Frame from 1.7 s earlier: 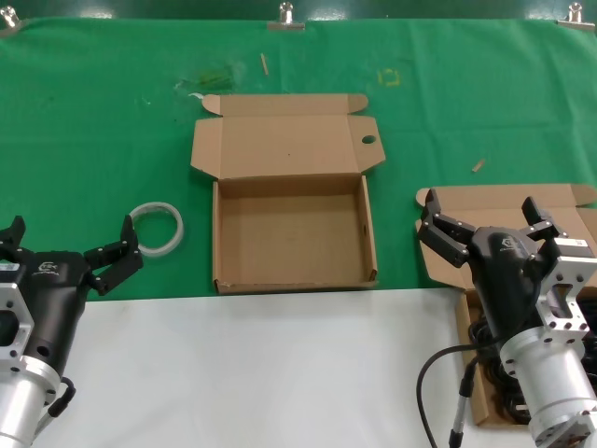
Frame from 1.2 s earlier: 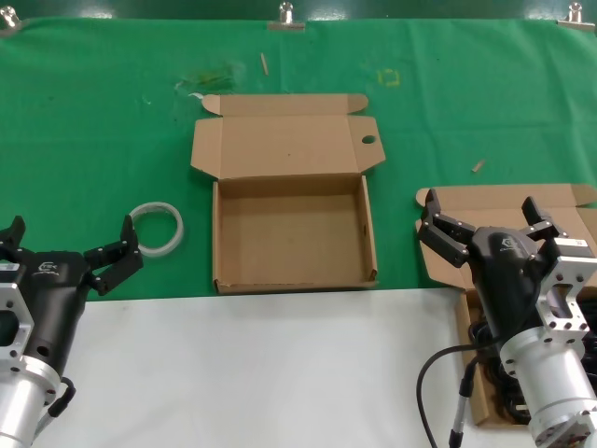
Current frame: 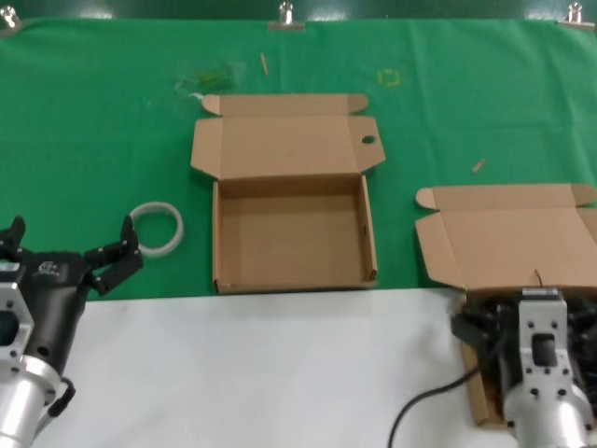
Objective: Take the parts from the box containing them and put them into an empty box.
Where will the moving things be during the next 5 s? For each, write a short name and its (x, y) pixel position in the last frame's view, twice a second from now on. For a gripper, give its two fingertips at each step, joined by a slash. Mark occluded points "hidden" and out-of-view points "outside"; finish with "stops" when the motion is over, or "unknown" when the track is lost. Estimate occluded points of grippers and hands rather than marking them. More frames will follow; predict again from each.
robot's right gripper: (473, 296)/(577, 295) (517, 337)/outside (513, 349)/outside (528, 361)/outside (535, 364)/outside (547, 360)/outside (554, 358)/outside (565, 345)/(587, 331) (576, 326)/(582, 322) (571, 330)/(576, 327) (563, 336)/(568, 333)

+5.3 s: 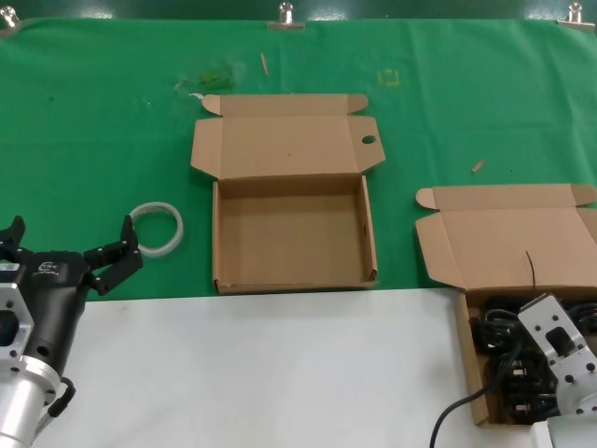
bundled black power cord: (539, 323) (539, 323) (539, 323) (539, 323) (539, 323) (539, 321) (540, 311) (538, 295) (535, 279) (465, 227) (371, 203)
robot's right gripper: (562, 333)/(573, 327) (550, 344)/(585, 324) (546, 351)/outside (551, 356)/outside (556, 349)/outside (561, 337)/outside (567, 328)/(593, 310) (573, 318)/(584, 310) (575, 308)/(584, 302) (504, 255)/(512, 249) (411, 221)/(417, 215)

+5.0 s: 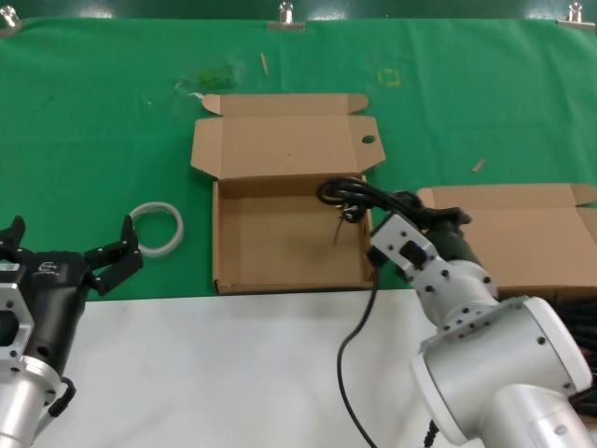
bundled black power cord: (371, 203) (331, 196) (299, 190) (293, 194) (287, 193) (290, 207) (293, 213) stops
robot's right gripper: (411, 221)/(417, 215) (364, 206)/(370, 199) (337, 202)/(342, 196) (330, 207)/(335, 201) (321, 207)/(326, 201) (319, 208)/(324, 202) (313, 217)/(332, 194) (304, 231)/(344, 184) (304, 225)/(367, 174) (318, 207)/(399, 171) (345, 193)/(433, 173)

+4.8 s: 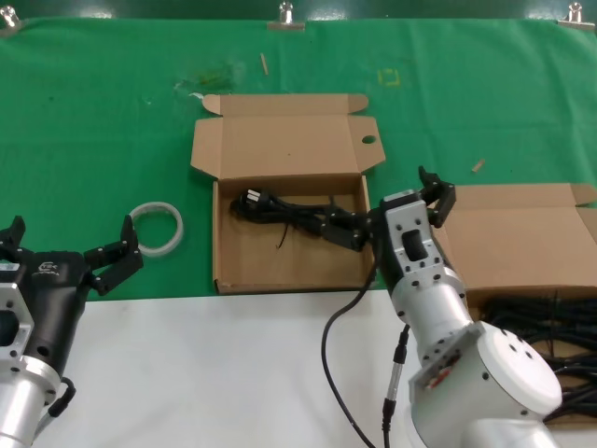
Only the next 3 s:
robot's right gripper: (333, 198)/(419, 171) (364, 189)/(455, 178) (399, 190)/(491, 192) (416, 193)/(508, 200) (418, 194)/(510, 202) (420, 195)/(512, 203) (422, 196)/(514, 204)

